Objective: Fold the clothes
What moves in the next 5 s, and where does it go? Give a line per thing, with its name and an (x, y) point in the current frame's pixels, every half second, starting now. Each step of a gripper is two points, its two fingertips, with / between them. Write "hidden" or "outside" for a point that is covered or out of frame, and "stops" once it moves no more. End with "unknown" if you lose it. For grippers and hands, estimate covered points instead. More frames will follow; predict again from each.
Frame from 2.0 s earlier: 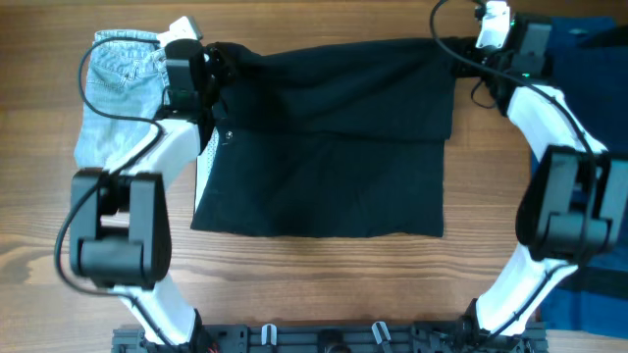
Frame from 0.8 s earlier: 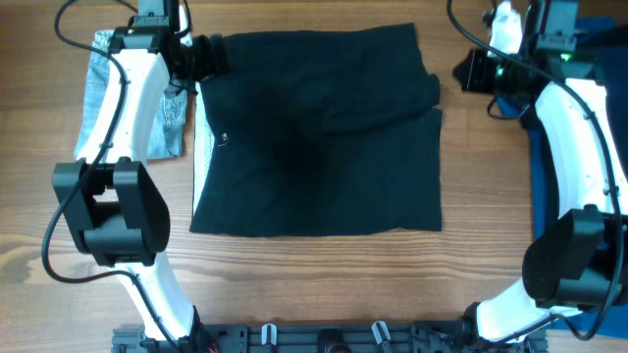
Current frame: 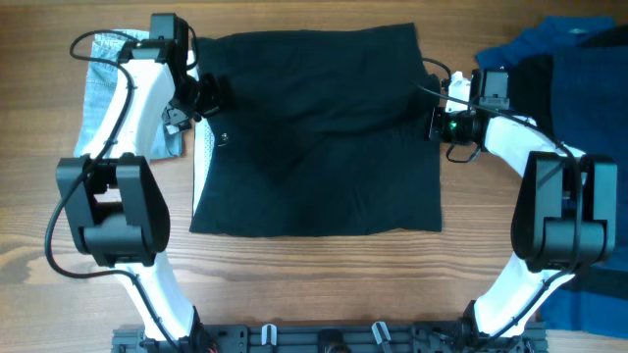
black shorts: (320, 133) (330, 138) (335, 143) (340, 147) stops
robot's left gripper: (194, 125)/(235, 107) (198, 135)/(238, 117) (212, 135)/(252, 119) (222, 144)/(254, 132) (234, 141)/(266, 132) (243, 143)/(257, 139) (241, 138)/(257, 133) (232, 130)/(256, 127) (235, 130)/(258, 127) (242, 132)/(265, 128) (245, 131)/(263, 128)
robot's right gripper: (427, 127)/(427, 127) (450, 152)/(450, 152) (462, 162)/(466, 163) (455, 140)/(461, 142) (454, 138)/(461, 140) stops

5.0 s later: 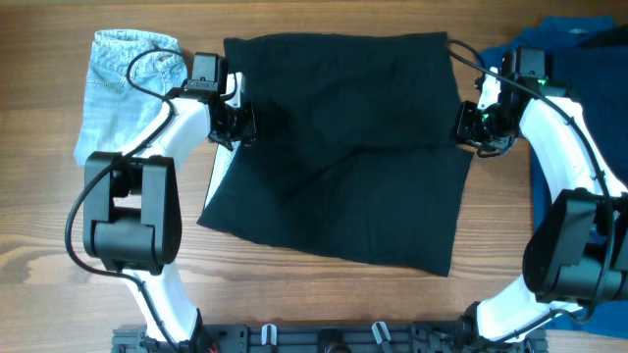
robot's left gripper: (245, 131)/(263, 128) (245, 135)/(263, 132) (253, 136)/(254, 136) (239, 126)/(239, 126) (220, 122)/(222, 122) (227, 130)/(241, 126) (234, 128)/(246, 124) (235, 126)/(245, 123) (235, 128)/(248, 124) (242, 125)/(248, 123) (241, 126)/(250, 123)

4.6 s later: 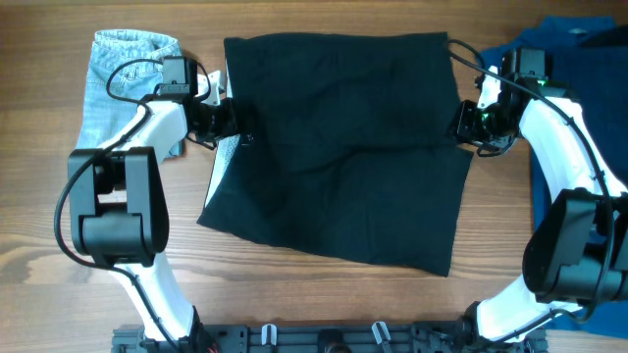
black shorts: (341, 148) (341, 148) (341, 148) (341, 148) (331, 148) stops
robot's left gripper: (243, 125)/(248, 124) (241, 126)/(251, 123) (249, 127)/(252, 125) (239, 125)/(239, 125) (225, 130)/(225, 130) (211, 129)/(227, 122) (205, 152)/(216, 145) (196, 174)/(197, 173) (201, 183)/(207, 180) (199, 176)/(217, 166) (198, 175)/(218, 163)
robot's right gripper: (449, 133)/(466, 138) (449, 133)/(466, 138) (449, 132)/(466, 138) (449, 132)/(466, 138) (449, 132)/(466, 138) (452, 131)/(463, 135) (454, 143)/(456, 144) (452, 173)/(453, 173) (454, 206)/(456, 207) (431, 258)/(437, 264) (424, 249)/(443, 276)

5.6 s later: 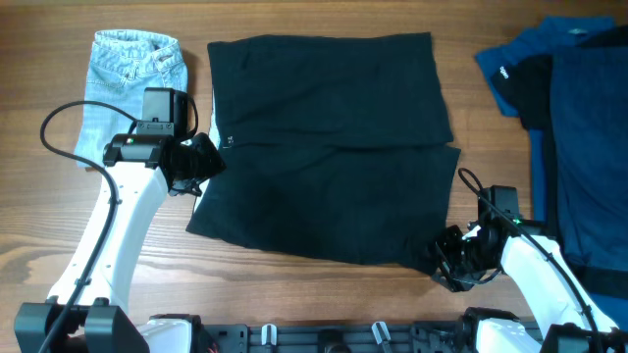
black shorts: (328, 148) (328, 148) (328, 148) (328, 148) (328, 148) (328, 148) (328, 147) (324, 151) (326, 141) (330, 123) (333, 109)
robot's left gripper: (198, 174)/(218, 162) (197, 191)/(218, 179) (200, 227)/(218, 213) (194, 238)/(213, 217) (197, 241)/(213, 220) (207, 228)/(208, 228) (215, 232)/(216, 232) (212, 243)/(212, 242) (205, 222)/(205, 222) (207, 165)/(208, 165) (200, 109)/(200, 109)
robot's right gripper: (419, 254)/(433, 276) (426, 258)/(426, 258) (426, 257)/(426, 257) (426, 255)/(426, 255) (426, 254)/(427, 254) (426, 251)/(427, 252) (447, 220)/(448, 220) (456, 213)/(456, 213) (473, 178)/(473, 179) (473, 113)/(474, 114) (467, 72)/(467, 72)

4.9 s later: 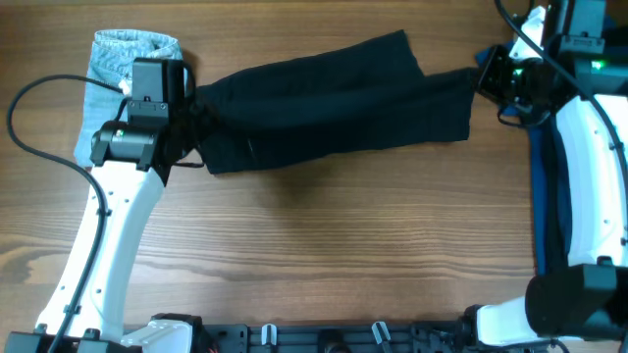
black shorts: (334, 109) (333, 108) (332, 107) (332, 107) (332, 107) (332, 108) (334, 116) (336, 122) stops
robot's left gripper: (200, 117)/(200, 117) (200, 97)/(201, 97) (212, 108)/(212, 108) (201, 86)/(208, 80) (175, 77)/(193, 60) (207, 118)/(223, 107) (222, 122)/(239, 113) (228, 132)/(239, 126) (242, 139)/(249, 136) stops
robot's right gripper: (471, 78)/(472, 78) (444, 55)/(444, 55) (424, 59)/(427, 61) (397, 33)/(419, 39) (412, 32)/(429, 35) (422, 91)/(422, 91) (421, 142)/(422, 142) (429, 163)/(429, 163) (426, 138)/(426, 138) (408, 127)/(409, 127) (394, 132)/(395, 132)

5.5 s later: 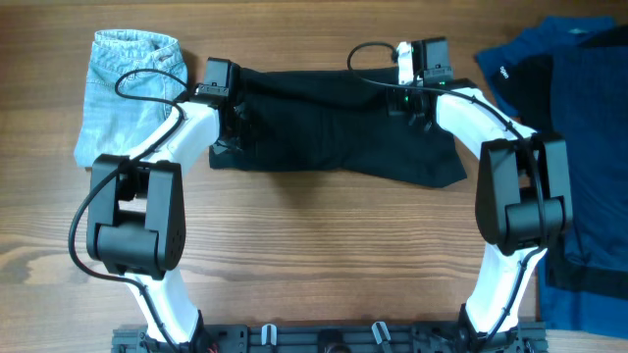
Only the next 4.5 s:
robot's left gripper: (244, 138)/(250, 135) (245, 137)/(248, 136) (271, 82)/(271, 82) (288, 85)/(288, 85) (281, 68)/(281, 68) (244, 63)/(244, 63) (243, 83)/(244, 82) (236, 88)/(240, 87) (210, 119)/(223, 113) (218, 146)/(233, 139)
robot's right gripper: (395, 90)/(395, 90) (405, 52)/(422, 51) (424, 90)/(424, 90) (414, 89)/(414, 89) (429, 76)/(429, 76) (426, 68)/(432, 68) (415, 88)/(425, 88) (420, 82)/(435, 81) (367, 119)/(368, 118) (350, 156)/(351, 156)

